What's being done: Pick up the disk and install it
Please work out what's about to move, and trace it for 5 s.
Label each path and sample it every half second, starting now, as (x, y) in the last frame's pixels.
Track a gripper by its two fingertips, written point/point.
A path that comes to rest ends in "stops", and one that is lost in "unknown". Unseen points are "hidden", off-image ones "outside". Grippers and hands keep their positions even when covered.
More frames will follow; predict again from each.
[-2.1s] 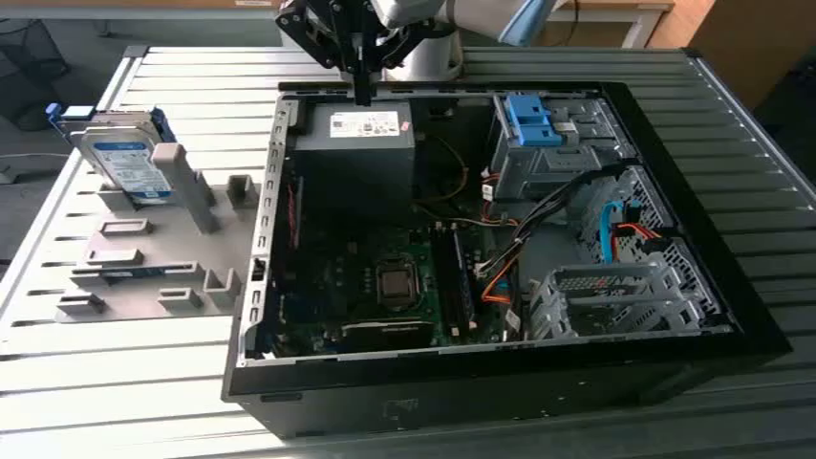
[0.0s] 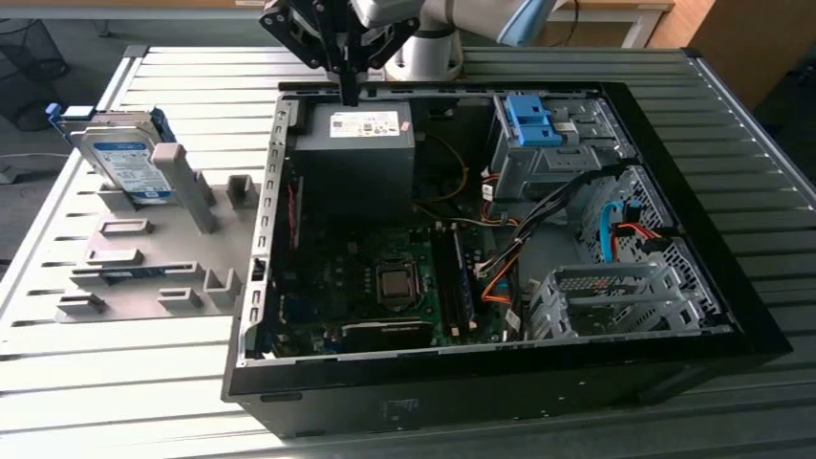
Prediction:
black robot gripper: (347, 105)/(354, 105) (343, 105)/(350, 105) (338, 105)/(346, 105) (334, 105)/(342, 105) (331, 105)/(339, 105) (328, 106)/(336, 106) (325, 106)/(333, 106) (319, 106)/(326, 106) (313, 106)/(321, 106) (308, 106)/(316, 106) (306, 106)/(313, 106)

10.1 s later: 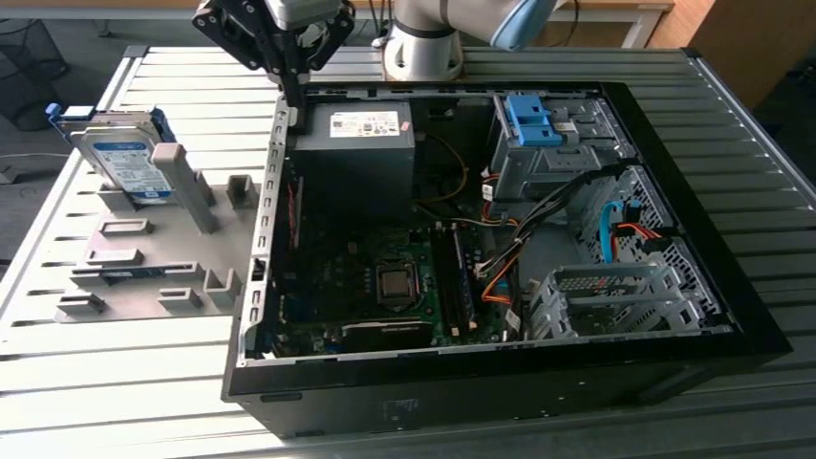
black robot gripper: (292, 106)/(300, 106) (291, 106)/(299, 106) (290, 106)/(297, 106) (288, 106)/(296, 106) (288, 106)/(296, 106) (287, 106)/(295, 106) (282, 106)/(289, 106) (269, 106)/(277, 106) (262, 107)/(269, 107) (256, 107)/(264, 107) (252, 107)/(259, 107)

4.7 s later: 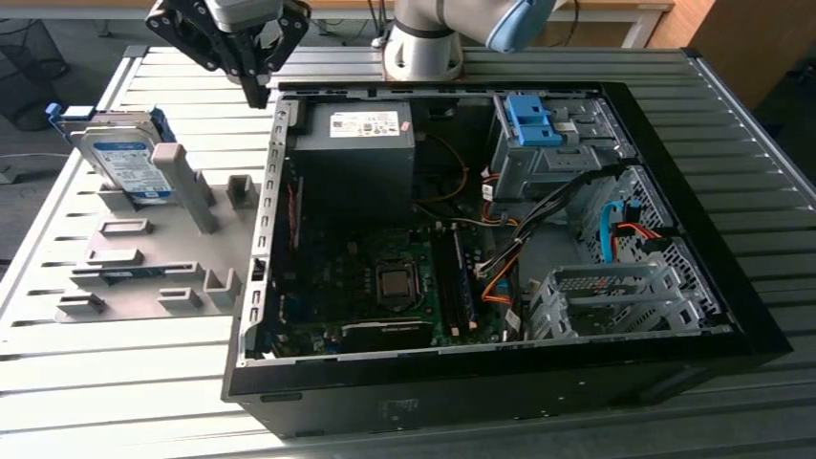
black robot gripper: (254, 107)/(261, 107) (251, 107)/(258, 107) (248, 108)/(256, 108) (245, 108)/(253, 108) (242, 108)/(249, 108) (239, 109)/(247, 109) (236, 109)/(244, 109) (234, 110)/(241, 110) (230, 110)/(238, 110) stops

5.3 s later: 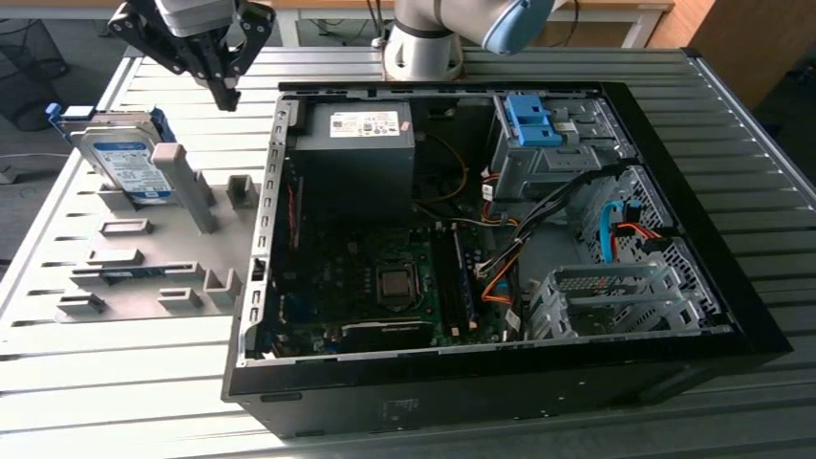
black robot gripper: (223, 110)/(232, 110) (221, 110)/(230, 110) (218, 110)/(227, 110) (216, 110)/(224, 110) (212, 109)/(220, 109) (206, 109)/(215, 109) (200, 108)/(209, 108) (193, 106)/(202, 106) (189, 106)/(198, 106) (184, 106)/(193, 106) (181, 106)/(190, 106)

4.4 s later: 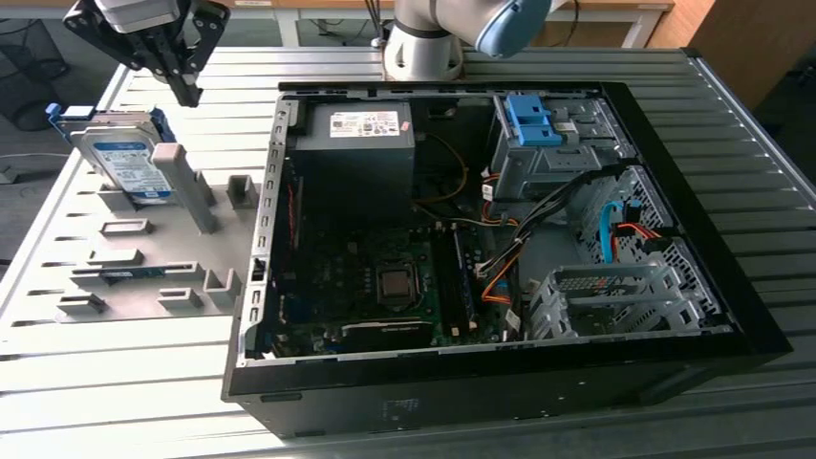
black robot gripper: (185, 106)/(194, 106) (181, 106)/(190, 106) (177, 106)/(186, 106) (170, 106)/(179, 106) (167, 101)/(176, 101) (164, 96)/(173, 96) (153, 93)/(162, 93) (131, 94)/(140, 94) (113, 95)/(122, 95) (89, 96)/(97, 96) (69, 97)/(78, 97)

